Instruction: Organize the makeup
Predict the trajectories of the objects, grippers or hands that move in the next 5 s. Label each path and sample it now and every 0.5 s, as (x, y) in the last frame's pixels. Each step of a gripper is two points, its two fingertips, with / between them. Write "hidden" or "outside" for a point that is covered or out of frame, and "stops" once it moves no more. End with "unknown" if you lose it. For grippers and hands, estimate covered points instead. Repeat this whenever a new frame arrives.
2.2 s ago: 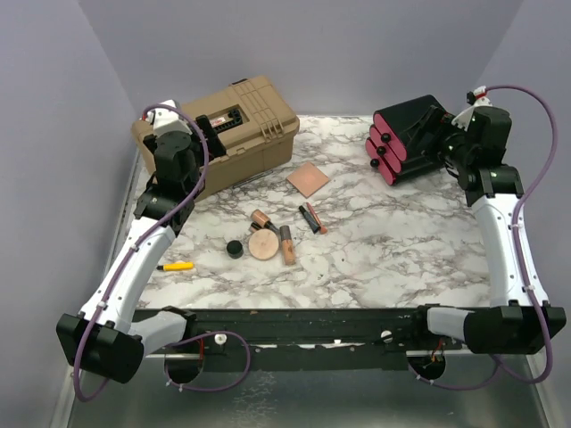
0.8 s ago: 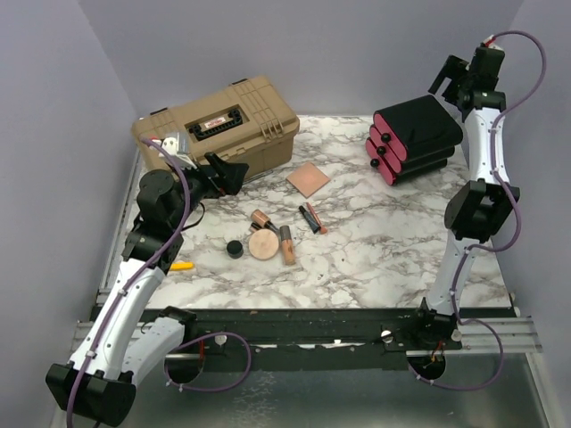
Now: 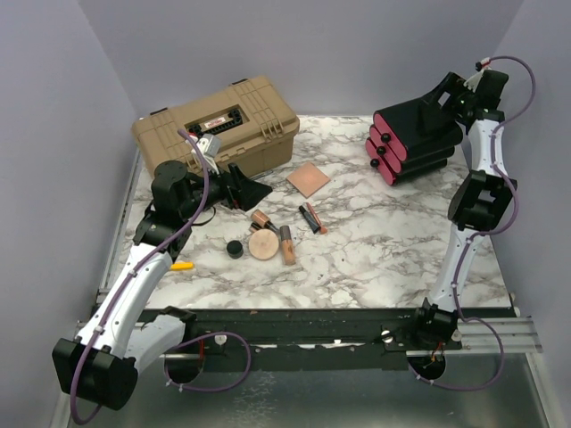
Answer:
black organizer with pink drawers: (414, 140) (407, 141) (399, 143) (394, 146) (388, 148) (384, 150) (384, 150) (395, 160) (401, 180) (398, 192) (396, 196)
robot's left gripper: (254, 181)/(272, 188) (258, 185)/(275, 191) (261, 185)/(278, 192) (279, 194)/(296, 203) (328, 173)/(347, 182) (345, 169)/(363, 178) (350, 172)/(367, 180) (377, 186)/(392, 194) (383, 215)/(398, 227) (369, 215)/(386, 229) (357, 210)/(374, 225)
robot's right gripper: (421, 98)/(440, 109) (416, 102)/(432, 108) (402, 108)/(418, 109) (385, 118)/(402, 111) (372, 130)/(392, 119) (378, 117)/(402, 114) (383, 108)/(406, 109) (381, 117)/(400, 113) (381, 142)/(401, 136) (382, 149)/(404, 147) (382, 152)/(404, 151)

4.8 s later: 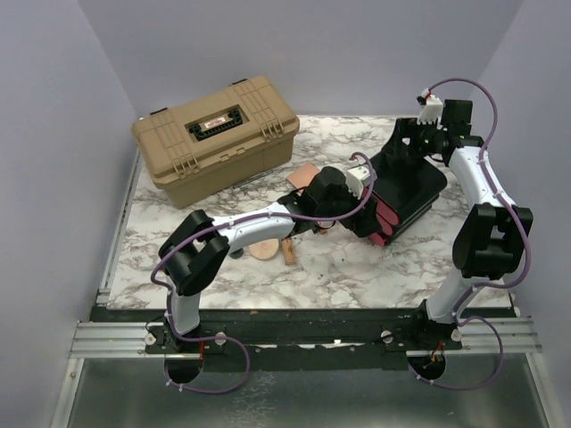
robot's left gripper: (365, 213)/(382, 228) (352, 220)/(366, 231) (353, 231)/(366, 243) (356, 225)/(372, 243) (343, 216)/(361, 234) (318, 181)/(340, 190) (297, 170)/(320, 177) (277, 152)/(304, 158) (265, 154)/(295, 156) (295, 194)/(324, 204) (337, 193)/(360, 203)
robot's right gripper: (382, 150)/(404, 148) (382, 153)/(405, 152) (383, 153)/(405, 152) (384, 154)/(407, 153) (395, 148)/(424, 150) (417, 114)/(445, 128) (388, 141)/(403, 154) (380, 173)/(397, 180) (382, 175)/(402, 184) (386, 180)/(406, 185) (386, 176)/(401, 181)

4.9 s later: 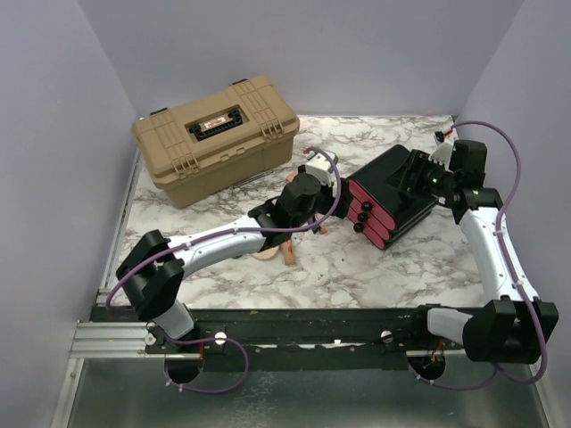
robot's left gripper: (328, 187)/(352, 196) (352, 205)/(371, 216) (360, 205)/(377, 216) (357, 207)/(374, 217) (352, 217)/(362, 222) (351, 209)/(363, 214) (360, 205)/(372, 211) (366, 200)/(376, 204) (362, 206)/(375, 211) (366, 207)/(375, 210) (368, 208)/(375, 210)
robot's right gripper: (385, 180)/(400, 185) (384, 177)/(397, 183) (384, 182)/(396, 188) (382, 175)/(393, 182) (381, 176)/(389, 180) (380, 177)/(388, 181) (380, 177)/(388, 181) (379, 177)/(387, 182) (378, 178)/(387, 182) (378, 180)/(387, 184) (385, 186)/(397, 191)

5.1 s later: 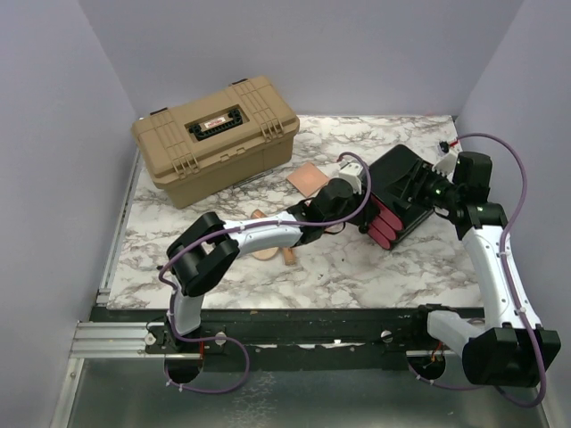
black organizer with pink drawers: (397, 196) (409, 196) stops
robot's left gripper: (372, 209)/(379, 211) (379, 212)/(386, 214) (369, 218)/(376, 221) (364, 221)/(372, 224) (360, 220)/(373, 225) (361, 221)/(373, 226) (357, 219)/(374, 225) (344, 209)/(363, 217) (277, 201)/(300, 205) (233, 203)/(258, 198) (221, 177)/(245, 170)
robot's right gripper: (386, 188)/(398, 193) (395, 184)/(409, 190) (395, 180)/(410, 185) (392, 182)/(407, 187) (390, 183)/(404, 188) (389, 183)/(402, 188) (387, 183)/(401, 189) (387, 184)/(402, 190) (387, 185)/(402, 191) (371, 184)/(386, 184) (291, 201)/(309, 196)

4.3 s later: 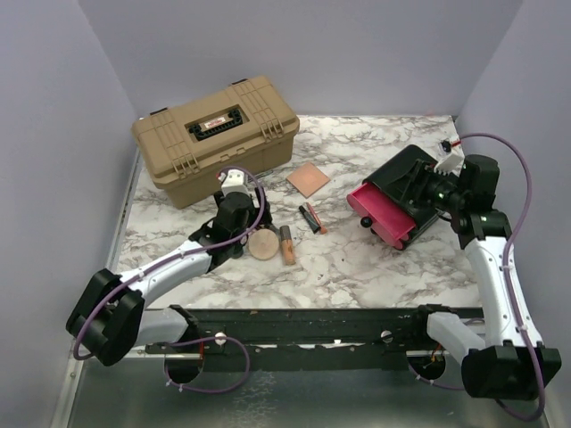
tan toolbox: (216, 140) (214, 136) (212, 132) (211, 128) (210, 125) (213, 127) stops
robot's left gripper: (243, 206)/(268, 204) (225, 181)/(250, 174) (215, 166)/(237, 159) (235, 173)/(255, 173) (236, 171)/(255, 175) (237, 173)/(254, 177) (241, 183)/(256, 192) (238, 191)/(250, 197) (244, 199)/(246, 200) (244, 210)/(244, 210) (250, 205)/(250, 205)
robot's right gripper: (383, 187)/(397, 190) (305, 195)/(321, 189) (275, 189)/(294, 185) (267, 182)/(285, 178) (279, 186)/(298, 184) (279, 182)/(298, 180) (281, 183)/(300, 181) (282, 182)/(301, 180) (286, 180)/(306, 177) (297, 181)/(317, 178) (300, 188)/(318, 186)

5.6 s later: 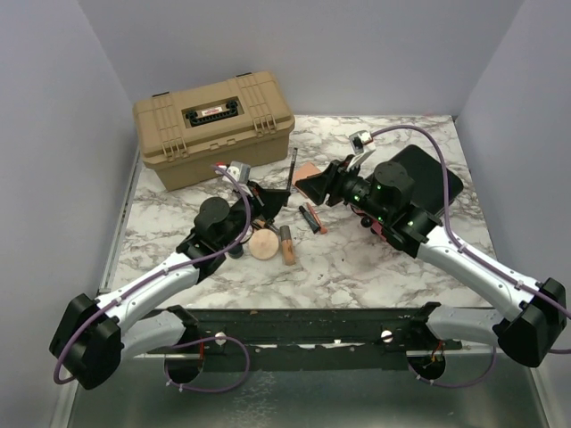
thin dark makeup pencil: (291, 176) (295, 176) (298, 176) (298, 176) (299, 176) (314, 174) (359, 178) (383, 190) (386, 201) (385, 204) (385, 208)
robot's left gripper: (288, 191)/(288, 191) (296, 191)/(296, 191) (297, 192)/(297, 192) (296, 191)/(296, 191) (297, 192)/(297, 192) (292, 188)/(305, 196) (317, 206)/(331, 213) (348, 200)/(361, 208) (356, 218)/(369, 226) (358, 216)/(370, 224) (365, 217)/(371, 221)
robot's right gripper: (297, 181)/(307, 177) (294, 183)/(301, 181) (293, 184)/(298, 182) (294, 180)/(299, 179) (295, 179)/(297, 179) (305, 178)/(306, 178) (364, 176)/(366, 176) (390, 195)/(393, 194) (389, 203)/(392, 202) (388, 205)/(390, 205) (388, 209)/(390, 208)

